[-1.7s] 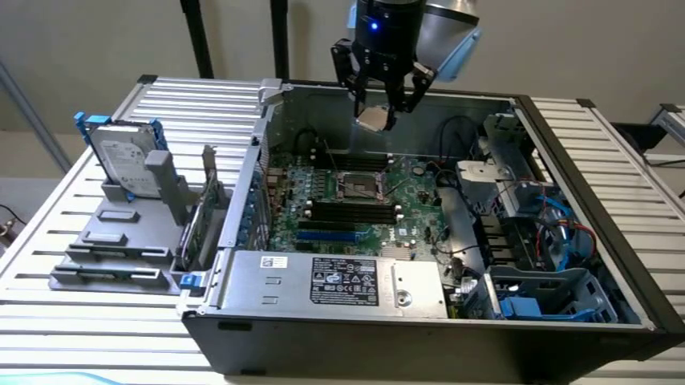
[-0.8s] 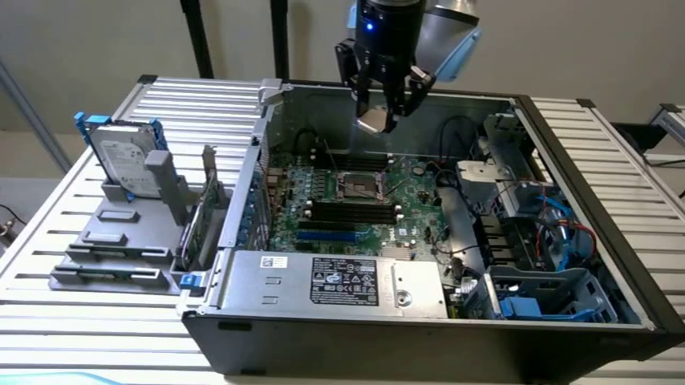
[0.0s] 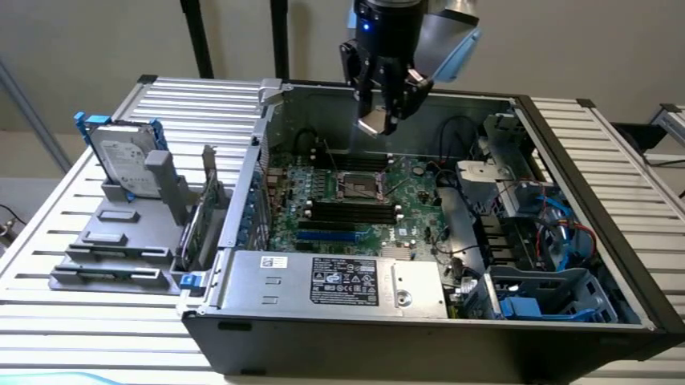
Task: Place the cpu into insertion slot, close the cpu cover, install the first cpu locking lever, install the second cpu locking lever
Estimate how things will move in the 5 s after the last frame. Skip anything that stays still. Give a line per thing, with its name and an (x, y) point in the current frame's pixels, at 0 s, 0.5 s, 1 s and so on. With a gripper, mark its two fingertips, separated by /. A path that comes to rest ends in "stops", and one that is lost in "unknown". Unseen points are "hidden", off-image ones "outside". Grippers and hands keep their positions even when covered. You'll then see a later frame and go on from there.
square silver CPU: (375, 122) (375, 123) (375, 125) (375, 127) (375, 128) (374, 129) (373, 131) (373, 134) (373, 136) stops
gripper: (388, 131)/(366, 117) (387, 132)/(367, 117) (387, 134)/(369, 118) (386, 136)/(370, 119) (385, 138)/(372, 121) (384, 140)/(372, 122) (380, 142)/(371, 125) (377, 145)/(370, 126) (374, 147)/(370, 129) (372, 150)/(369, 132) (371, 154)/(370, 136)

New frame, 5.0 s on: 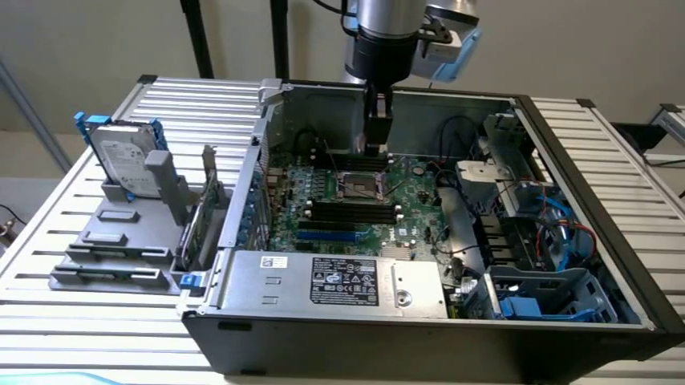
square silver CPU: (372, 141) (372, 145) (371, 148) (370, 152) (369, 156) (368, 160) (367, 164) (367, 167) (366, 170) (365, 173) (364, 175)
gripper: (371, 154)/(370, 136) (371, 158)/(370, 140) (371, 163)/(370, 144) (370, 166)/(369, 148) (369, 169)/(368, 150) (369, 173)/(368, 154) (368, 177)/(367, 158) (366, 181)/(365, 162) (365, 184)/(364, 165) stops

